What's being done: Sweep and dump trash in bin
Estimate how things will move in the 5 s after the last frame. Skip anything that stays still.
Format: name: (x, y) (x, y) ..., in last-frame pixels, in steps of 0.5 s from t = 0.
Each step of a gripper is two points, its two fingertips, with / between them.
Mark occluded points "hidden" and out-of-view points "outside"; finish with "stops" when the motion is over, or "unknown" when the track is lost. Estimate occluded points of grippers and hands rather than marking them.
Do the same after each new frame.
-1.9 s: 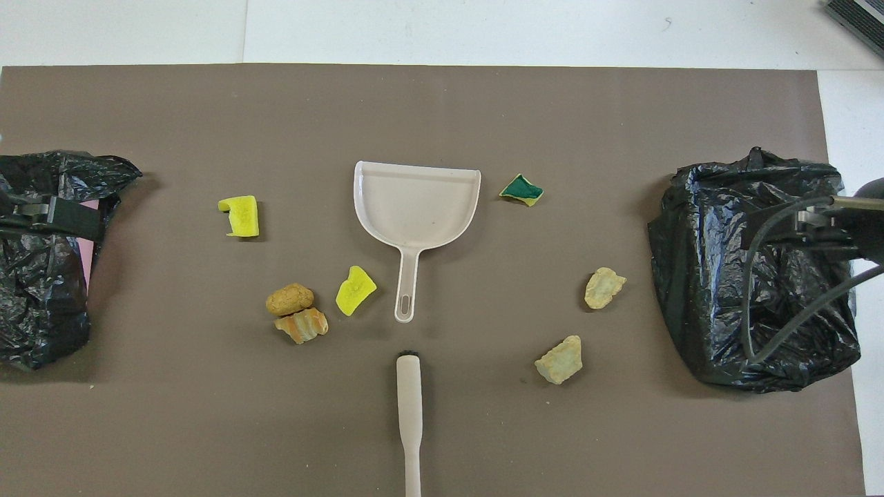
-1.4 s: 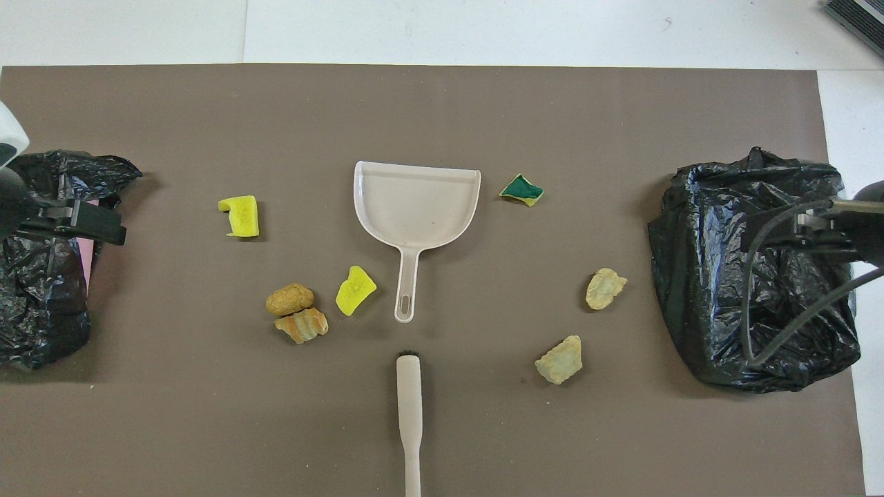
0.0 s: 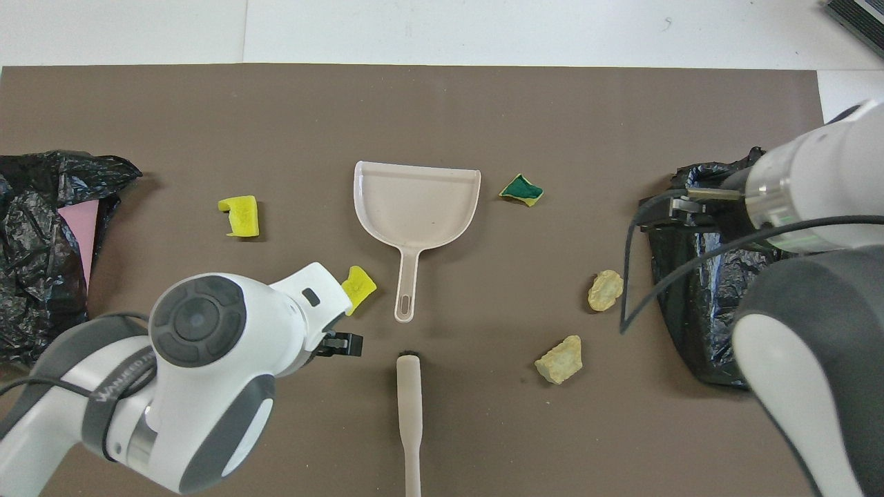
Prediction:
beige dustpan: (416, 217) (416, 217) (416, 217) (416, 217) (416, 217) (420, 211) (435, 198) (446, 200) (442, 222) (448, 256) (452, 280)
beige hand brush: (410, 433) (410, 433) (410, 433) (410, 433) (398, 432) (352, 414) (285, 359) (221, 299) (185, 261) (221, 266) (248, 278)
notched yellow sponge piece: (240, 215) (240, 215) (240, 215) (240, 215) (240, 215) (240, 215) (240, 215) (240, 215) (240, 215) (267, 229) (295, 252)
robot's left gripper: (345, 345)/(286, 340) (420, 424)/(365, 421) (441, 481)/(388, 476) (426, 478)/(393, 476) (416, 466)/(401, 466) (357, 445)/(341, 446) (302, 398)/(286, 401) (228, 336)/(213, 338) (187, 293)/(173, 294) (218, 299)/(204, 298) (245, 315)/(232, 310)
robot's right gripper: (715, 232)/(643, 223) (562, 235)/(500, 226) (480, 259)/(425, 252) (442, 270)/(391, 265) (433, 279)/(383, 276) (419, 279)/(402, 278) (458, 250)/(440, 251) (509, 251)/(494, 264) (524, 236)/(518, 253) (522, 243)/(521, 260) (521, 259)/(524, 276)

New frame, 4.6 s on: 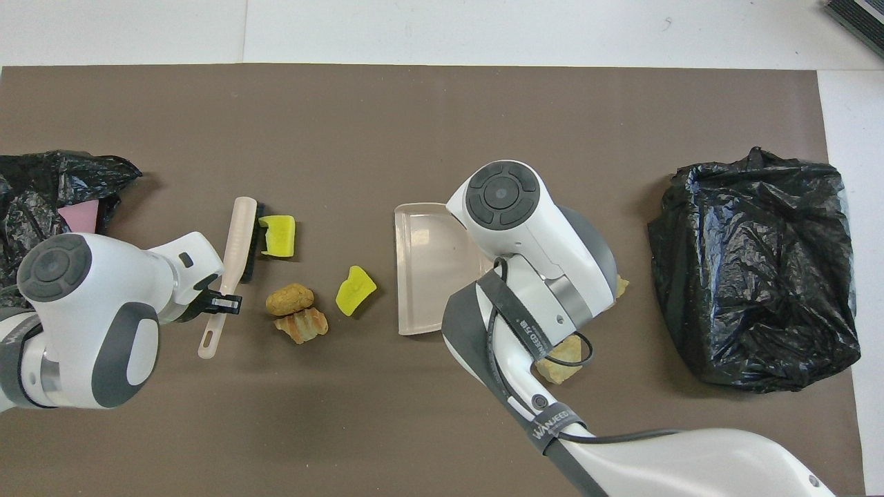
beige dustpan: (449, 268) (453, 285) stops
beige hand brush: (233, 271) (254, 281) (264, 298) (296, 310) (362, 318) (393, 327) (356, 353) (329, 380) (340, 367) (380, 335) (374, 311)
notched yellow sponge piece: (278, 235) (302, 259) (312, 261) (344, 264) (410, 267) (440, 267) (396, 288) (375, 302) (382, 296) (420, 269) (440, 257)
yellow sponge wedge: (355, 290) (355, 290) (355, 290) (376, 294) (431, 302) (470, 304) stops
brown oval nugget: (290, 300) (290, 300) (300, 300) (332, 304) (396, 310) (434, 315) (434, 315) (434, 315) (434, 315) (434, 315) (435, 322)
striped croissant piece: (303, 326) (303, 326) (308, 329) (323, 338) (343, 348) hidden (351, 340) (351, 340) (365, 327) (405, 297) (428, 289)
robot's left gripper: (231, 305)/(217, 303) (244, 315)/(231, 310) (244, 333)/(231, 330) (291, 345)/(277, 344) (373, 353)/(359, 351) (401, 354)/(387, 353) (370, 385)/(355, 388) (346, 415)/(331, 422) (359, 392)/(345, 399) (394, 367)/(380, 369) (415, 341)/(401, 343)
robot's right gripper: (517, 249)/(519, 266) (522, 262)/(525, 279) (526, 266)/(528, 283) stops

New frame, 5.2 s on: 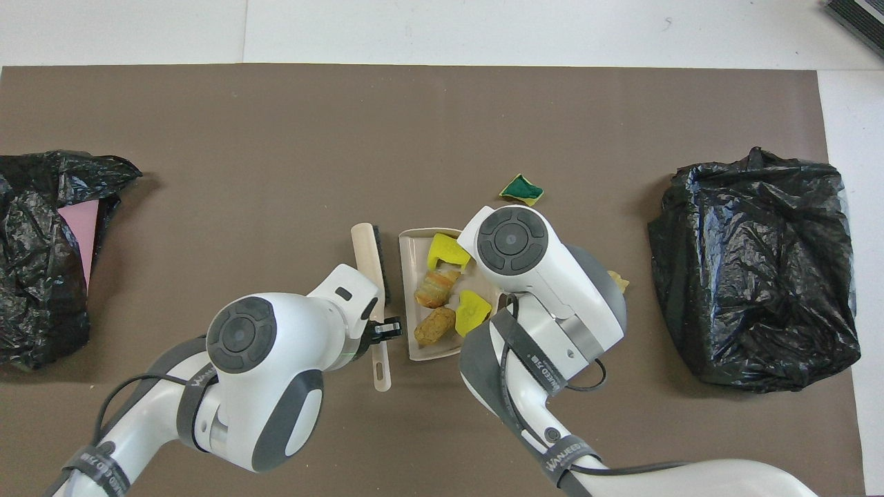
beige dustpan: (456, 290) (483, 266) (576, 233) (697, 230) (795, 245) (815, 258) (813, 266) (831, 272) (850, 275) (862, 276) (860, 254)
beige hand brush: (372, 300) (354, 312) (380, 357) (398, 388) stops
notched yellow sponge piece: (449, 251) (476, 226) (568, 189) (688, 186) (789, 202) (805, 215) (788, 227) (793, 239) (793, 245) (781, 246) (794, 255)
yellow sponge wedge: (471, 312) (498, 292) (592, 261) (713, 258) (815, 273) (832, 284) (808, 296) (817, 309) (813, 321) (786, 332) (782, 334)
brown oval nugget: (435, 326) (460, 304) (550, 276) (671, 277) (771, 293) (789, 305) (754, 320) (736, 324) stops
striped croissant piece: (438, 286) (464, 262) (552, 229) (668, 228) (768, 244) (788, 257) (772, 267) (762, 280) stops
robot's left gripper: (387, 331)/(373, 334) (359, 335)/(345, 338) (401, 394)/(386, 396) (412, 412)/(384, 415) (385, 333)/(332, 347) (321, 254)/(267, 269) (286, 222)/(222, 237) (179, 208)/(111, 216) (106, 226)/(32, 229) (102, 241)/(27, 243) (90, 248)/(12, 249)
robot's right gripper: (527, 271)/(529, 288) (545, 252)/(546, 270) (666, 209)/(667, 229) (813, 211)/(816, 231) outside outside outside outside outside outside outside

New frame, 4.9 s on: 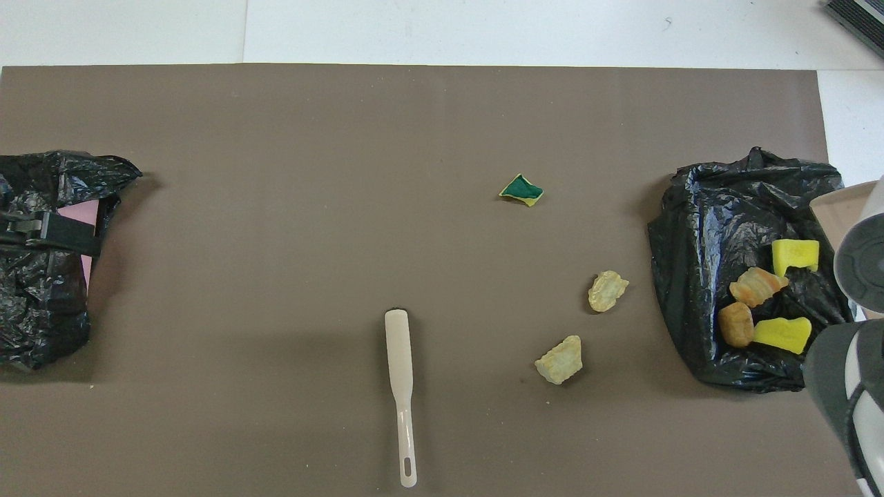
beige dustpan: (870, 258) (793, 226) (660, 208) (521, 154) (442, 154) (410, 172) (401, 180) stops
robot's left gripper: (91, 247)/(14, 248) (89, 251)/(11, 249) (89, 251)/(11, 249) (88, 251)/(10, 250) (88, 252)/(10, 250) (88, 252)/(10, 251) (88, 252)/(11, 251) (87, 252)/(10, 251) (87, 252)/(10, 250) (145, 234)/(74, 226) (222, 226)/(158, 211)
robot's right gripper: outside outside (740, 161)/(737, 186) (599, 187)/(584, 204) (478, 219)/(460, 225) (417, 237)/(399, 238) (406, 234)/(389, 234) (410, 233)/(382, 233) (414, 248)/(359, 247) (430, 359)/(369, 363) (429, 425)/(376, 431)

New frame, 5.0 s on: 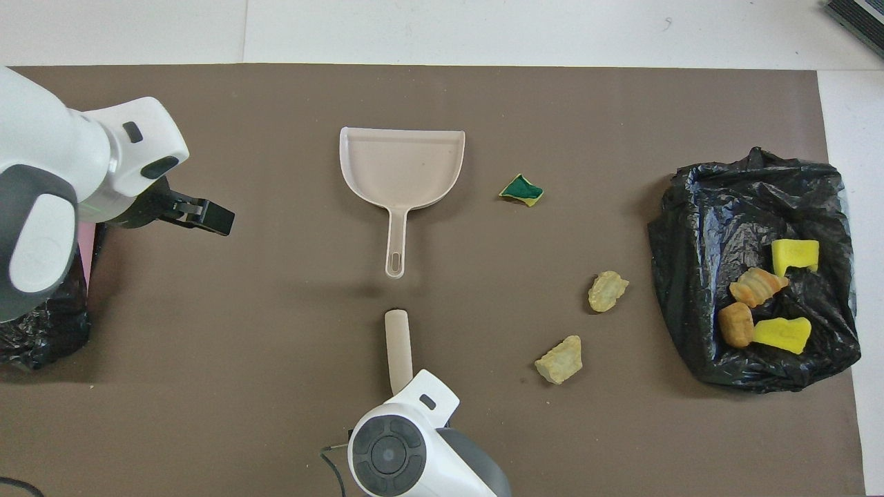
beige dustpan: (401, 184) (401, 184) (401, 184) (401, 184) (406, 177) (387, 150) (373, 145) (355, 187) (347, 243) (375, 258) (401, 274)
beige hand brush: (401, 391) (401, 391) (406, 393) (418, 397) (507, 407) (554, 411) (552, 408) (537, 365) (533, 312) hidden (639, 329)
large pale bread chunk: (559, 360) (559, 360) (559, 360) (559, 360) (559, 360) (559, 360) (558, 359) (536, 317) (521, 269) stops
robot's left gripper: (223, 226)/(160, 211) (320, 230)/(261, 216) (396, 231)/(341, 225) (424, 245)/(374, 240) (406, 238)/(388, 236) (383, 215)/(365, 213) (347, 218)/(329, 212) (304, 251)/(290, 239) (260, 300)/(252, 284) (299, 298)/(292, 282) (328, 305)/(322, 288)
robot's right gripper: (429, 426)/(376, 431) (425, 437)/(384, 442) (414, 437)/(392, 439) (422, 445)/(407, 445) (502, 461)/(486, 457) (533, 460)/(520, 450) (526, 452)/(515, 441) (504, 410)/(493, 400) (519, 342)/(506, 334) (594, 351)/(579, 345) (653, 367)/(637, 364)

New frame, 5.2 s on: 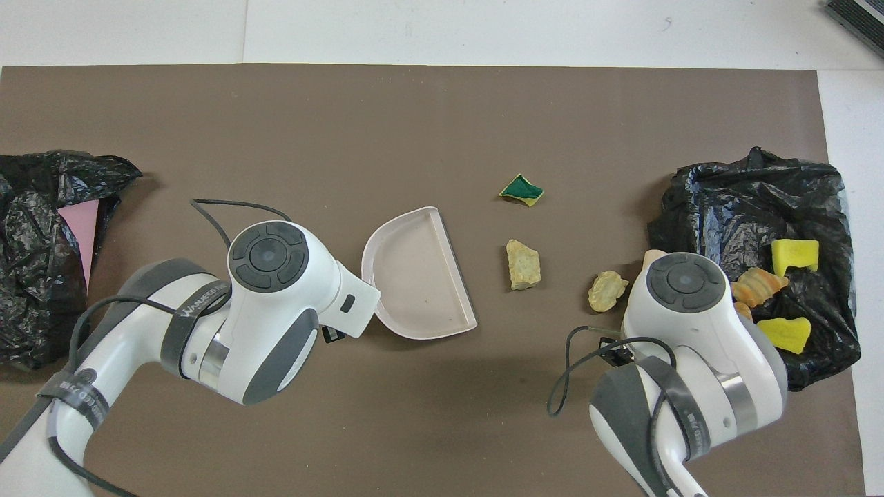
beige dustpan: (409, 279) (409, 281) (410, 282) (410, 282) (408, 282) (407, 282) (403, 274) (402, 272) (397, 269) (369, 251) (344, 236)
beige hand brush: (639, 329) (604, 315) (538, 305) (487, 321) (490, 298) (549, 228) (563, 204) (517, 246) (467, 299) (464, 325) (463, 347)
green and yellow sponge scrap: (521, 191) (521, 191) (521, 191) (521, 191) (521, 191) (521, 191) (521, 191) (477, 227) (425, 265) (396, 249) (370, 235)
large pale bread chunk: (522, 264) (520, 264) (497, 264) (449, 268) (433, 270) (433, 268) (427, 259) (410, 265) (387, 272) (357, 254) (331, 239)
small pale bread chunk: (606, 290) (585, 284) (520, 275) (464, 294) (446, 303) (445, 304) (444, 292) (436, 296) (421, 301) (388, 282) (359, 265)
robot's left gripper: (334, 309)/(329, 292) (336, 309)/(331, 292) (335, 309)/(332, 292) (335, 309)/(331, 292) (334, 308)/(331, 291) (332, 307)/(329, 290) (334, 310)/(328, 294) (333, 313)/(326, 298) (337, 311)/(330, 296) (328, 300)/(322, 284) (254, 261)/(250, 244)
robot's right gripper: (648, 372)/(632, 369) (608, 356)/(593, 352) (539, 342)/(524, 340) (487, 383)/(472, 383) (501, 354)/(485, 358) (576, 261)/(561, 266) (592, 227)/(579, 233) (547, 275)/(535, 281) (495, 329)/(482, 335) (503, 333)/(489, 337) (473, 411)/(457, 412)

